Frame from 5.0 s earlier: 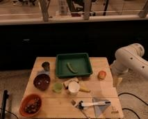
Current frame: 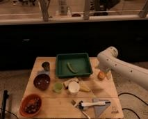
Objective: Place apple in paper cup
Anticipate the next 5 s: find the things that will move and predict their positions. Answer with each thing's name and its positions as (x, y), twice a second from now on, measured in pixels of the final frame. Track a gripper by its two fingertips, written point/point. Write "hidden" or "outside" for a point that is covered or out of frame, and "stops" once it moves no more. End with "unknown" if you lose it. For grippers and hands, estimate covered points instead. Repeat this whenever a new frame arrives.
red-yellow apple: (102, 75) (102, 75) (102, 75) (102, 75) (102, 75) (102, 75) (102, 74) (101, 74) (101, 73) (101, 73) (101, 72)
robot's right gripper: (107, 80)/(95, 70) (107, 80)/(95, 71) (108, 80)/(95, 71) (108, 81)/(97, 72) (109, 83)/(98, 72) (108, 83)/(98, 74) (104, 80)/(100, 77) (102, 78)/(102, 77) (102, 76)/(101, 75) (101, 75)/(100, 74) (98, 74)/(97, 73)

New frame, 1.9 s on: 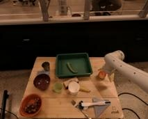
red-yellow apple: (102, 75) (102, 75) (102, 74) (102, 74) (101, 73) (101, 73) (101, 72) (99, 72) (98, 73) (96, 73) (94, 73)
robot's right gripper: (109, 82)/(98, 72) (109, 83)/(98, 73) (105, 81)/(100, 77) (103, 78)/(102, 77) (102, 76)/(101, 76) (100, 75)/(100, 74) (98, 75)/(98, 74) (96, 74)/(96, 74) (94, 73)/(93, 73) (91, 73)/(90, 73) (89, 73)/(88, 73)

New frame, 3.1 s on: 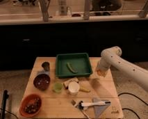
red-yellow apple: (101, 72) (99, 72) (97, 73) (96, 73) (94, 73) (92, 74) (90, 74) (89, 75) (87, 75) (85, 75) (83, 76)
robot's right gripper: (98, 74)/(97, 73) (96, 74)/(95, 73) (94, 73)/(93, 73) (90, 73)/(90, 73) (89, 73)/(88, 73) (87, 73)/(86, 73) (85, 73)/(84, 73) (84, 74)/(83, 74) (83, 75)/(82, 75) (82, 77)/(81, 76) (81, 78)/(80, 78)

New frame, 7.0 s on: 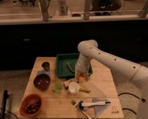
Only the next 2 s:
red-yellow apple: (82, 78) (82, 78) (80, 79) (77, 81) (75, 83)
robot's right gripper: (79, 82)/(78, 82) (79, 82)/(78, 82) (77, 83)/(76, 83) (75, 86)/(74, 86) (73, 87)/(72, 87)

